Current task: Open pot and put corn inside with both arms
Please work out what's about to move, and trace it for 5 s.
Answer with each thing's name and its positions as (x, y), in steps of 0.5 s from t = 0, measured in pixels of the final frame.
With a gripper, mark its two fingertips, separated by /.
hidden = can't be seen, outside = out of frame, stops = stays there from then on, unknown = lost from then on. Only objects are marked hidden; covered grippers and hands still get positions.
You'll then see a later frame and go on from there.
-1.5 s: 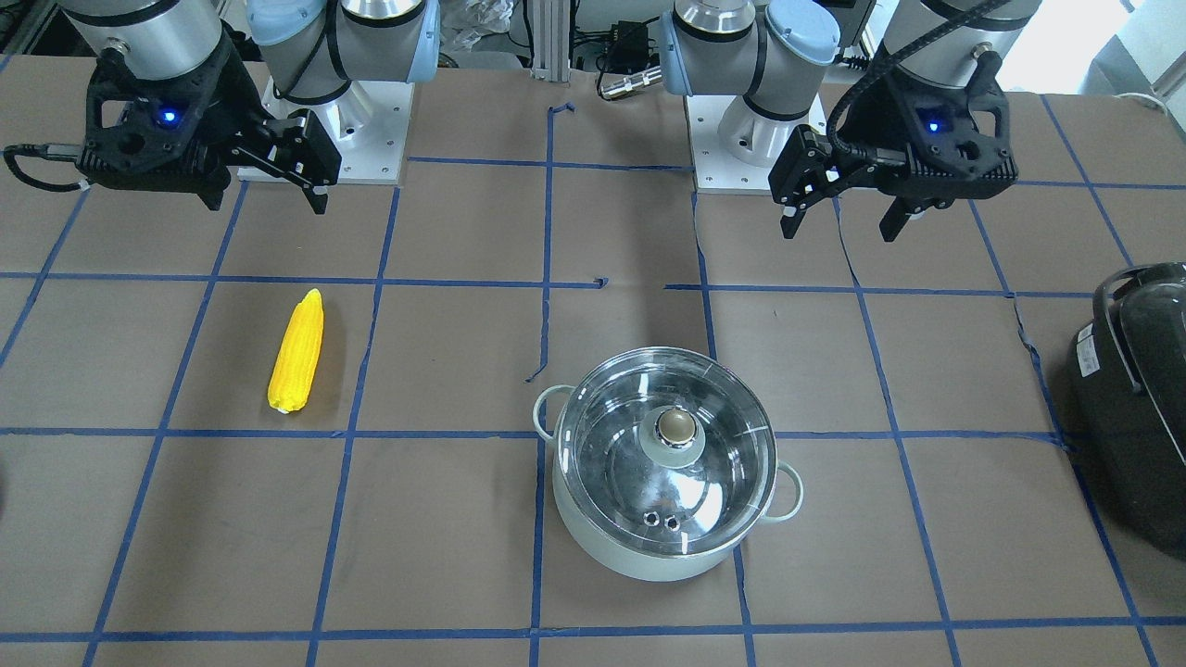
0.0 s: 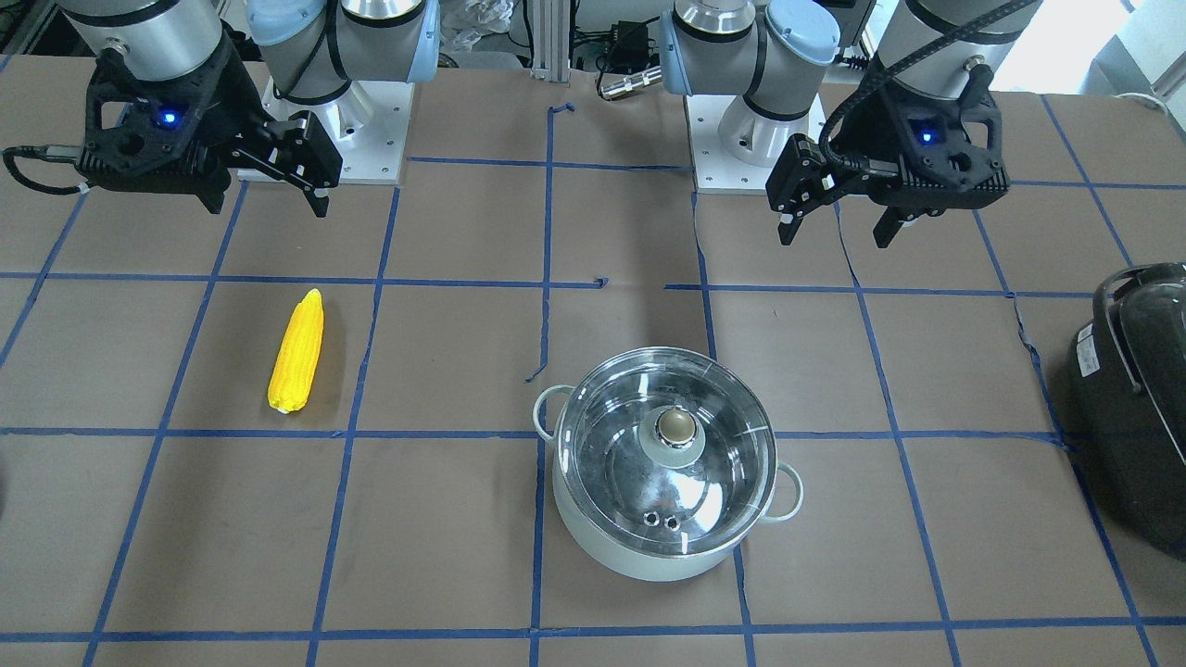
glass pot lid: (665, 448) (665, 448) (665, 448) (665, 448) (665, 448) (665, 448) (666, 447) (676, 443) (785, 425) (839, 442) (892, 460)
robot's left gripper: (873, 242)/(786, 240) (875, 241)/(785, 239) (856, 255)/(767, 254) (759, 369)/(674, 368) (712, 416)/(634, 414) (706, 433)/(633, 431) (692, 438)/(644, 437) (696, 429)/(651, 428) (812, 406)/(764, 407) (965, 425)/(923, 424) (954, 460)/(915, 457)
robot's right gripper: (320, 209)/(223, 206) (318, 207)/(221, 204) (318, 209)/(221, 206) (317, 211)/(220, 208) (314, 221)/(215, 219) (314, 226)/(214, 223) (310, 235)/(212, 230) (271, 265)/(183, 254) (265, 303)/(189, 290) (293, 329)/(220, 325) (317, 351)/(250, 347)

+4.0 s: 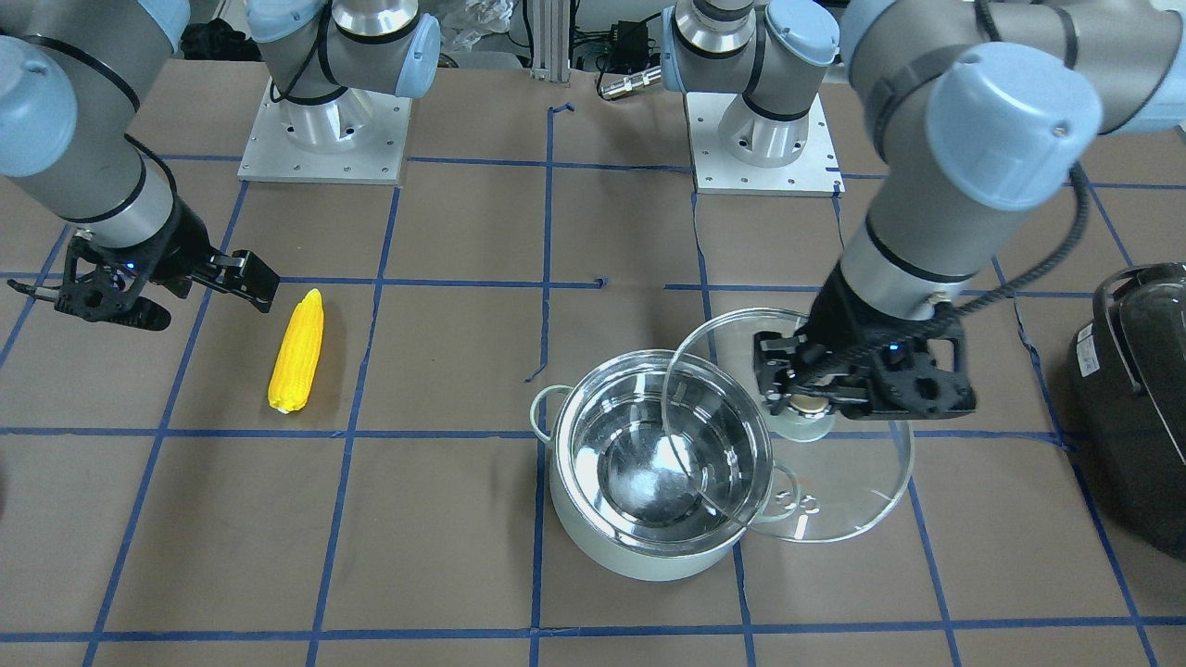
yellow corn cob: (296, 352) (296, 352) (296, 352) (290, 357) (278, 367) (331, 387) (433, 415) (531, 441) (588, 445) (650, 451) (653, 463)
glass pot lid: (788, 424) (840, 442) (893, 460) (921, 469) stops
robot's left gripper: (816, 406)/(768, 408) (967, 426)/(925, 425) (953, 461)/(915, 458) (953, 458)/(918, 457) (954, 459)/(919, 459) (955, 459)/(917, 459) (982, 450)/(914, 451) (949, 394)/(876, 399) (943, 299)/(865, 304) (923, 228)/(844, 233) (902, 223)/(818, 226)
robot's right gripper: (265, 304)/(190, 291) (293, 330)/(221, 325) (317, 351)/(250, 347) (323, 359)/(261, 356) (302, 372)/(274, 371) (284, 397)/(255, 395) (430, 422)/(397, 418) (572, 447)/(540, 443) (643, 452)/(612, 447) (675, 458)/(642, 455) (696, 442)/(616, 437)

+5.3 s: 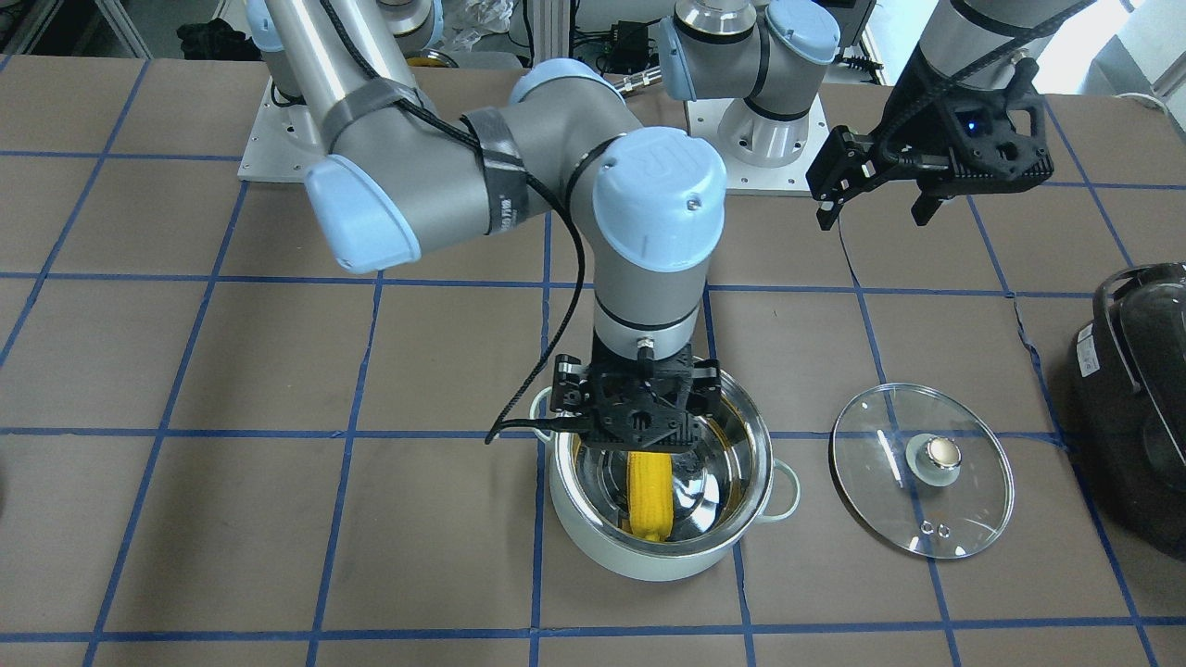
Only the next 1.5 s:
robot's left gripper: (910, 221)/(824, 225) (874, 246)/(783, 251) (845, 258)/(753, 257) (847, 246)/(755, 245)
robot's right gripper: (673, 425)/(587, 421) (479, 358)/(385, 353) (370, 269)/(279, 267) (353, 253)/(261, 250)

